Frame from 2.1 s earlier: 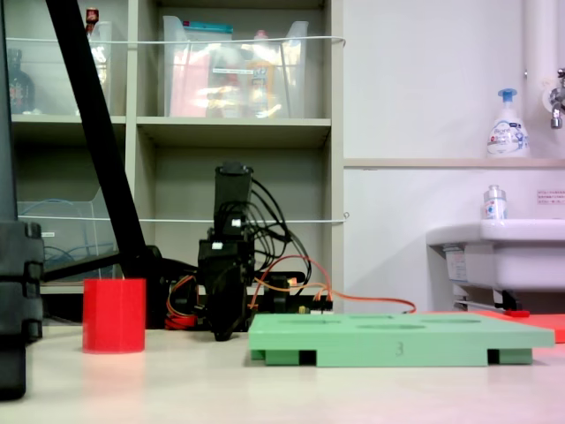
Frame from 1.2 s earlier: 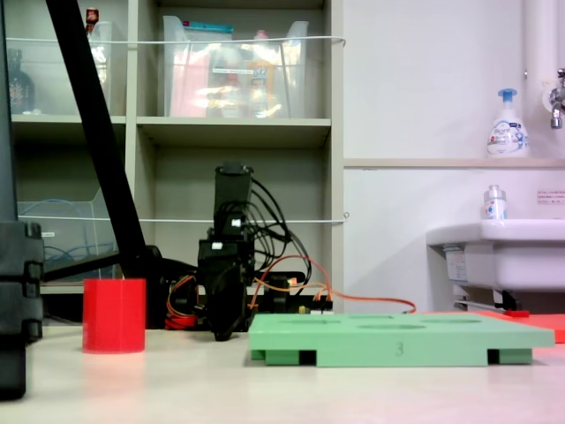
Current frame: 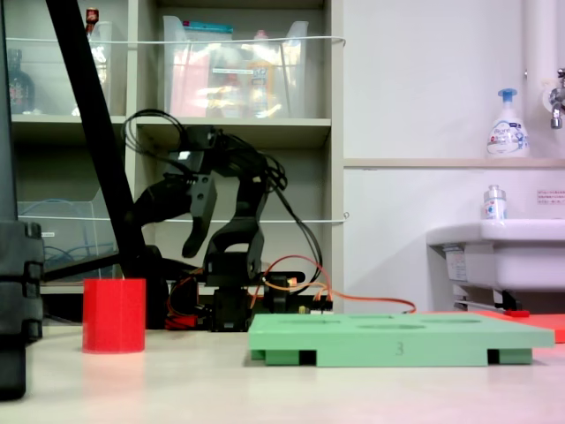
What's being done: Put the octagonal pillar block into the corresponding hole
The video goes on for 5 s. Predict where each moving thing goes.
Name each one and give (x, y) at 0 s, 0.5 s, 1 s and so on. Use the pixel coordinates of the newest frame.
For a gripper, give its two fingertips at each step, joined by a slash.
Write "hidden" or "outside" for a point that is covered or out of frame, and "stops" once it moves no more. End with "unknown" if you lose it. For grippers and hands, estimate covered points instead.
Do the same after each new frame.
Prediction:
red octagonal pillar block: (114, 315) (114, 315) (112, 315) (111, 315) (109, 315) (108, 315) (112, 311) (132, 276) (204, 218) (291, 219) (332, 254)
black robot gripper: (126, 224)/(188, 255) (85, 218)/(162, 263) (59, 254)/(147, 302) (61, 282)/(148, 321) (61, 296)/(147, 327) (63, 297)/(146, 323) (78, 294)/(152, 310) (107, 257)/(175, 271) (179, 201)/(246, 214) (260, 203)/(329, 211) (299, 243)/(372, 241)

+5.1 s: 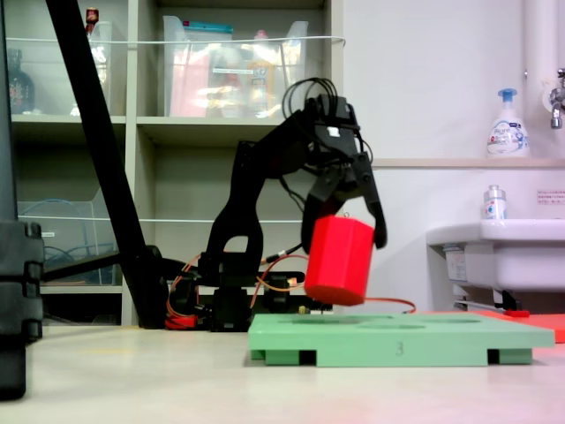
red octagonal pillar block: (340, 261) (370, 271) (385, 281) (390, 288) (392, 290) (391, 291) (391, 290) (390, 288) (392, 266) (387, 276) (387, 283)
black robot gripper: (307, 251)/(380, 246) (335, 266)/(410, 254) (349, 277)/(425, 265) (354, 285)/(429, 274) (355, 289)/(430, 278) (354, 290)/(429, 279) (354, 289)/(429, 276) (352, 287)/(428, 271) (355, 262)/(429, 247) (349, 269)/(425, 255) (348, 271)/(425, 258)

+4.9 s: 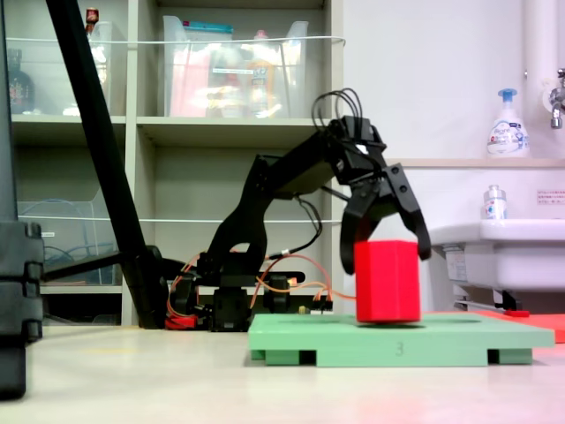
red octagonal pillar block: (388, 282) (386, 286) (383, 288) (388, 301) (394, 315) stops
black robot gripper: (349, 272)/(426, 258) (347, 269)/(424, 260) (345, 268)/(421, 263) (350, 281)/(428, 277) (346, 287)/(436, 293) (310, 221)/(414, 236) (275, 169)/(358, 176) (252, 240)/(303, 243) (229, 310)/(248, 311) (220, 338)/(226, 338) (220, 338)/(226, 338)

